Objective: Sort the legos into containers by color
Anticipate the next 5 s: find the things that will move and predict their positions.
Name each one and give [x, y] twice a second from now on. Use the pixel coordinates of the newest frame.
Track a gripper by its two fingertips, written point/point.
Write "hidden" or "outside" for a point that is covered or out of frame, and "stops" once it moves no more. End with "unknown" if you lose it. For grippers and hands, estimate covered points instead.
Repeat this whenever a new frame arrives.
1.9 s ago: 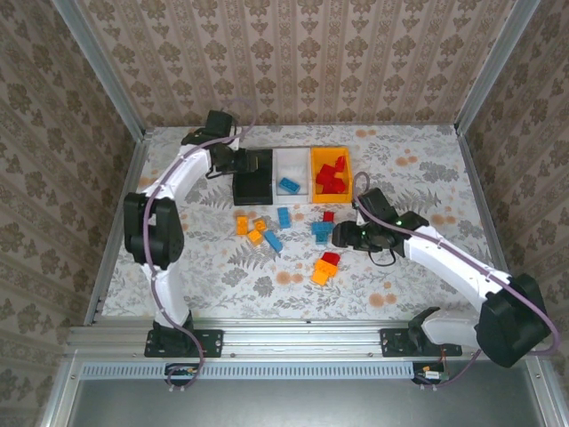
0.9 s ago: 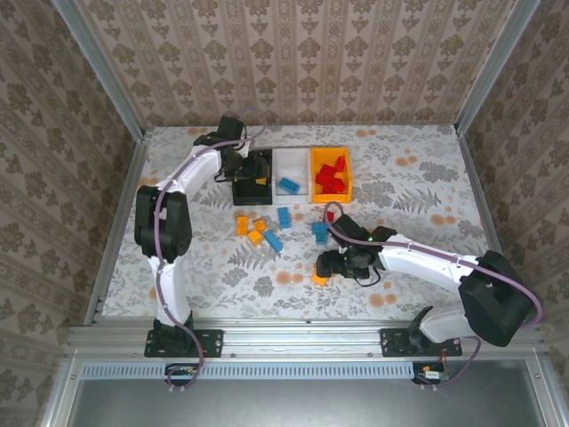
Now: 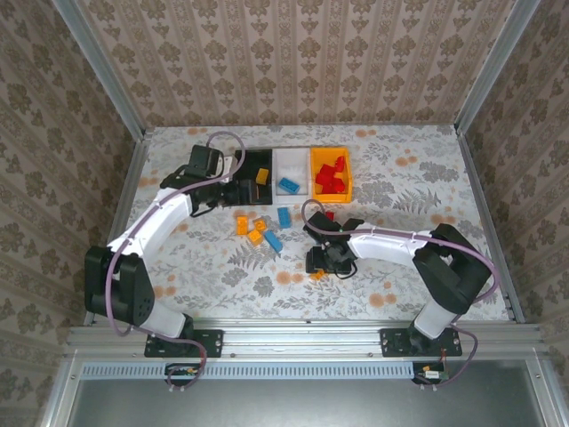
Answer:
long yellow brick: [317, 272] hidden hidden [294, 243] [267, 198] [255, 183] [252, 187] stops
robot's left gripper: [230, 197]/[253, 194] [230, 204]/[253, 202] [228, 206]/[252, 203] [223, 206]/[246, 202] [213, 208]/[239, 204] [207, 235]/[234, 229] [210, 239]/[236, 232] [212, 240]/[238, 232] [226, 238]/[250, 230] stops
robot's right gripper: [312, 269]/[332, 270] [311, 266]/[326, 266] [297, 258]/[315, 256] [299, 257]/[309, 255] [264, 196]/[274, 195] [252, 177]/[262, 177] [247, 174]/[264, 173] [297, 214]/[318, 209] [311, 282]/[331, 272] [313, 285]/[329, 275] [316, 282]/[326, 275]

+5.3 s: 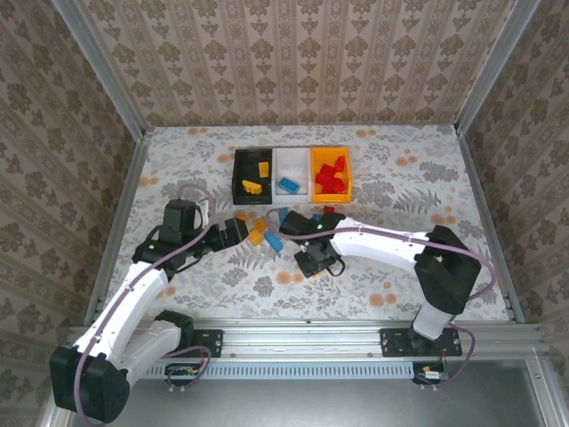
square yellow brick: [317, 270] [288, 233] [259, 197] [257, 189] stops
robot's left gripper: [221, 238]/[245, 229] [208, 239]/[232, 229] [206, 246]/[230, 236] [206, 249]/[231, 239] [217, 247]/[247, 244] [237, 231]/[260, 234] [244, 234]/[263, 239] [251, 232]/[265, 237] [254, 234]/[266, 238] [254, 233]/[266, 237] [247, 234]/[255, 237]
robot's right gripper: [309, 268]/[320, 262] [257, 201]/[267, 203] [239, 180]/[250, 183] [244, 173]/[259, 177] [311, 200]/[335, 198] [335, 242]/[358, 240] [334, 240]/[357, 238] stops

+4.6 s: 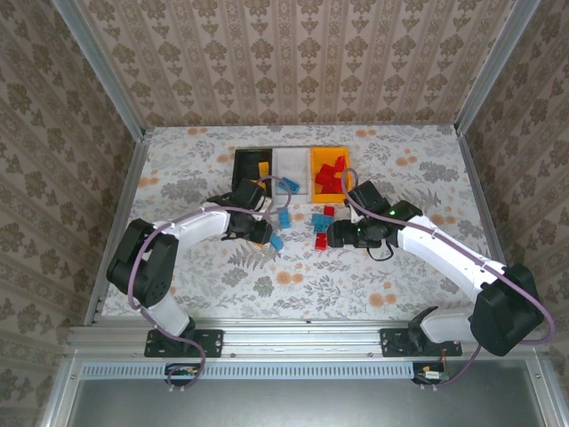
rounded red brick: [321, 241] [321, 241] [321, 241] [321, 241] [321, 241] [321, 241] hidden [317, 243] hidden hidden [327, 176]
square yellow brick: [258, 241] hidden hidden [246, 167] [250, 170] stops
robot's left gripper: [256, 233]/[265, 236] [241, 230]/[250, 232] [218, 185]/[228, 184] [237, 163]/[246, 163] [246, 165]/[257, 166] [239, 168]/[259, 169] [222, 185]/[247, 186] [214, 202]/[240, 203] [214, 209]/[240, 209] [218, 220]/[245, 218] [220, 229]/[247, 226]
robot's right gripper: [332, 240]/[356, 240] [330, 240]/[354, 240] [327, 241]/[351, 241] [326, 242]/[350, 242] [327, 243]/[351, 243] [327, 245]/[351, 245] [310, 250]/[334, 247] [309, 245]/[326, 243] [319, 236]/[329, 234] [336, 174]/[347, 174] [326, 169]/[336, 169]

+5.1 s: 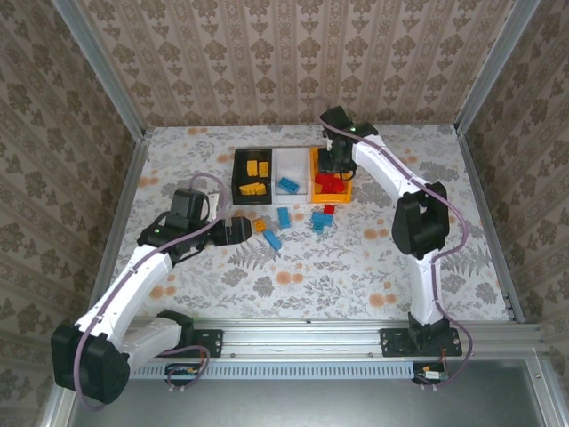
robot's left gripper: [221, 232]/[248, 228] [223, 235]/[250, 231] [241, 244]/[267, 244] [261, 246]/[287, 241] [269, 242]/[288, 239] [276, 245]/[286, 244] [276, 244]/[284, 244] [274, 241]/[285, 241] [266, 236]/[282, 237] [271, 227]/[287, 228] [270, 223]/[289, 224]
robot's right gripper: [324, 169]/[334, 169] [318, 175]/[333, 175] [323, 185]/[342, 185] [329, 218]/[348, 219] [327, 221]/[346, 223] [326, 220]/[345, 222] [325, 221]/[344, 223] [324, 221]/[343, 223] [323, 223]/[342, 225] stops

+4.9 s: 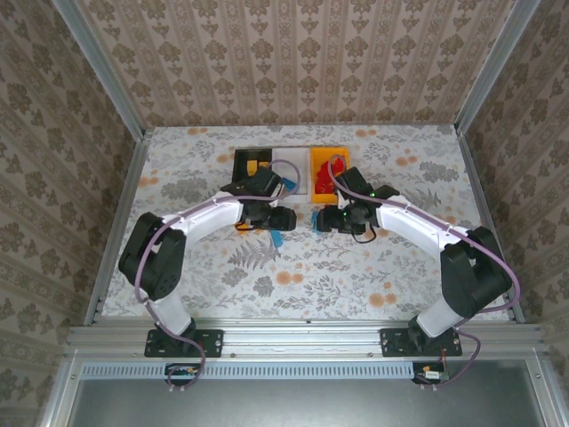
long blue brick: [276, 237] [278, 237] hidden hidden hidden [271, 185] [284, 162] [287, 167] [288, 172] stops
robot's left gripper: [272, 224]/[291, 225] [266, 231]/[285, 232] [266, 239]/[282, 241] [269, 241]/[276, 242] [272, 231]/[279, 233] [270, 200]/[276, 200] [284, 176]/[289, 176] [286, 174]/[296, 174] [278, 173]/[293, 174] [256, 183]/[273, 184] [237, 209]/[255, 208]
robot's right gripper: [321, 226]/[340, 228] [316, 231]/[336, 232] [317, 231]/[336, 232] [317, 231]/[336, 232] [319, 230]/[339, 231] [331, 223]/[351, 224] [333, 230]/[353, 232] [330, 233]/[349, 235] [309, 229]/[328, 229] [308, 230]/[324, 229] [317, 229]/[326, 229]

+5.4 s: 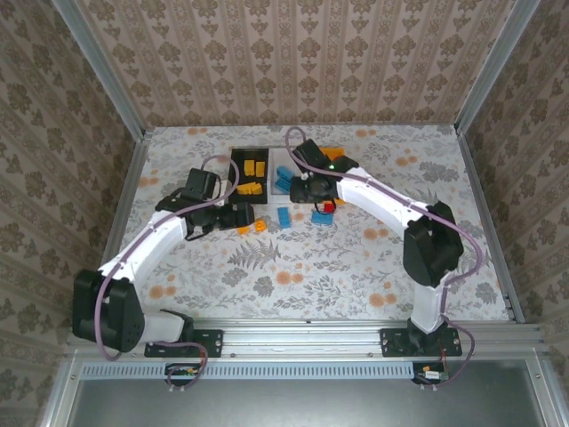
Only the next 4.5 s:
rectangular yellow brick: [240, 224] [240, 224] [240, 224] [236, 226] [234, 225] [232, 201] [246, 173] [247, 175] [247, 178] [247, 180]
robot's left gripper: [224, 222]/[250, 217] [224, 232]/[252, 225] [227, 228]/[249, 222] [233, 227]/[242, 224] [231, 224]/[238, 222] [229, 199]/[237, 197] [244, 170]/[251, 169] [238, 171]/[256, 168] [227, 201]/[250, 198] [240, 228]/[266, 226]
robot's right gripper: [297, 196]/[306, 196] [282, 178]/[296, 177] [291, 186]/[309, 185] [321, 221]/[340, 221] [328, 222]/[347, 223] [321, 223]/[339, 225] [328, 234]/[347, 236] [332, 239]/[352, 241] [332, 249]/[353, 251] [329, 248]/[350, 250]

